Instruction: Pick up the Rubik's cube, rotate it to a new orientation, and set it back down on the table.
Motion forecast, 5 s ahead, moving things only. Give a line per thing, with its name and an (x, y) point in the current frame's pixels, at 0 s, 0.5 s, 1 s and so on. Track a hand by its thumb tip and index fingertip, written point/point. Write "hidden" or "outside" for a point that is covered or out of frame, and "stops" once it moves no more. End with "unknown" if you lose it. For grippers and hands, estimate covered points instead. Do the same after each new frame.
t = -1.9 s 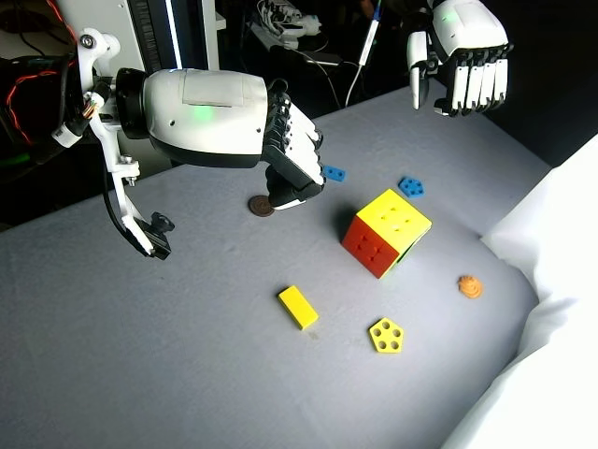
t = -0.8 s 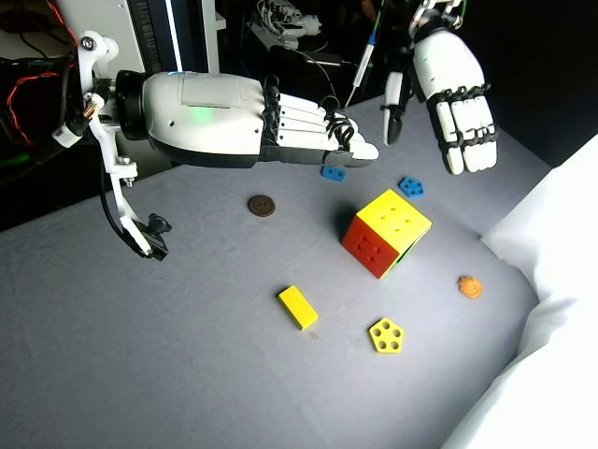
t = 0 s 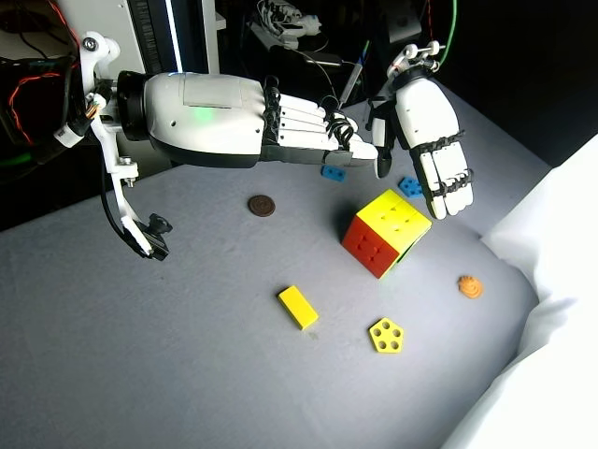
left robot hand: (285, 133)/(368, 150) (285, 133)/(368, 150) (285, 132)/(369, 148) (285, 132)/(369, 148) (285, 130)/(368, 145) (284, 127)/(368, 141) (285, 124)/(368, 137) (284, 123)/(368, 136) (284, 123)/(367, 136) (283, 123)/(365, 136) (283, 130)/(369, 146)
right robot hand: (381, 177)/(439, 218) (380, 187)/(439, 232) (377, 196)/(435, 245) (376, 202)/(434, 251) (385, 203)/(445, 253) (376, 207)/(433, 258) (372, 209)/(428, 261) (374, 211)/(433, 263) (375, 211)/(435, 264) (377, 209)/(431, 262) (377, 203)/(427, 254)

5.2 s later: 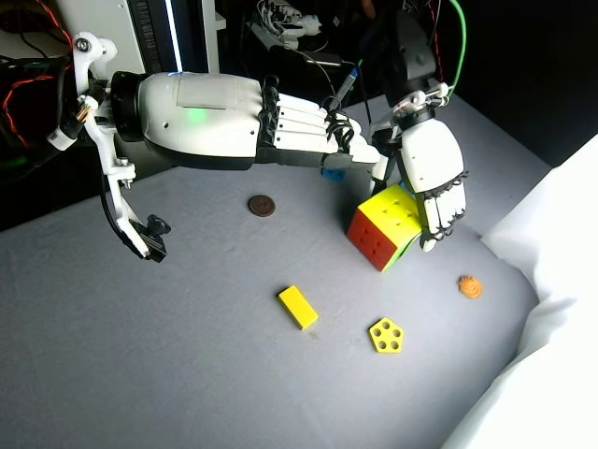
Rubik's cube: (389, 226) (402, 215) (404, 208) (406, 205) (409, 202) (410, 201) (410, 200) stops
left robot hand: (284, 135)/(372, 152) (290, 152)/(369, 173) (302, 157)/(370, 176) (313, 156)/(373, 167) (325, 155)/(377, 159) (332, 160)/(382, 162) (338, 165)/(387, 169) (344, 170)/(392, 176) (342, 171)/(391, 177) (340, 171)/(388, 178) (338, 172)/(383, 179)
right robot hand: (377, 199)/(426, 250) (385, 186)/(444, 238) (386, 179)/(449, 230) (387, 176)/(453, 227) (388, 172)/(457, 223) stops

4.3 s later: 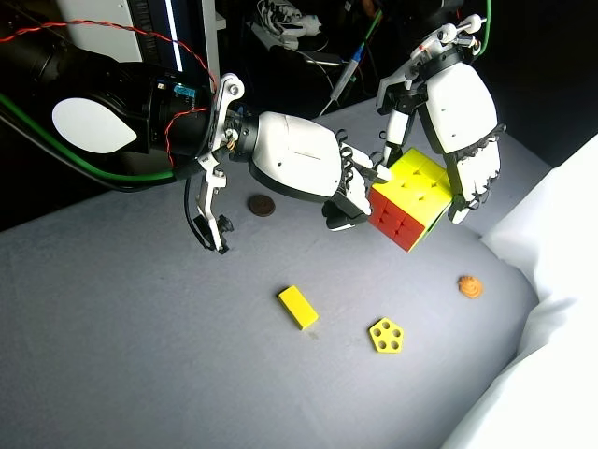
Rubik's cube: (410, 198) (413, 198) (415, 198) (418, 197) (421, 196) (425, 194) (428, 194) (431, 195) (434, 195) (437, 196) (440, 196)
left robot hand: (341, 171)/(390, 178) (339, 172)/(385, 179) (337, 172)/(379, 180) (340, 173)/(381, 180) (346, 175)/(385, 181) (352, 179)/(387, 185) (358, 183)/(390, 189) (362, 187)/(392, 192) (366, 189)/(396, 193) (369, 190)/(398, 194) (371, 191)/(399, 196)
right robot hand: (390, 170)/(456, 222) (390, 171)/(459, 221) (391, 171)/(462, 221) (393, 171)/(465, 220) (396, 171)/(468, 219) (400, 171)/(474, 216) (401, 172)/(477, 216) (403, 173)/(479, 216) (405, 174)/(483, 216) (407, 174)/(487, 215) (409, 174)/(491, 214)

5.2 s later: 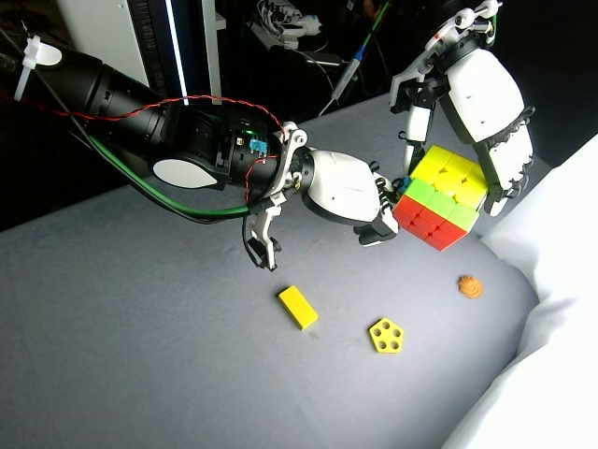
Rubik's cube: (441, 196) (431, 196) (422, 196) (414, 199) (401, 205) (386, 213) (379, 215) (375, 216) stops
left robot hand: (372, 192)/(400, 196) (363, 186)/(392, 191) (353, 181)/(390, 189) (345, 181)/(408, 204) (339, 181)/(414, 212) (336, 178)/(407, 208) (334, 175)/(402, 206) (334, 176)/(400, 206) (334, 176)/(402, 206) (334, 176)/(405, 204) (339, 173)/(407, 200)
right robot hand: (410, 174)/(492, 214) (401, 172)/(479, 216) (392, 172)/(466, 217) (385, 174)/(458, 219) (376, 178)/(444, 223) (366, 185)/(429, 228) (360, 189)/(420, 229) (358, 190)/(414, 229) (357, 190)/(413, 228) (352, 187)/(421, 230) (362, 180)/(448, 224)

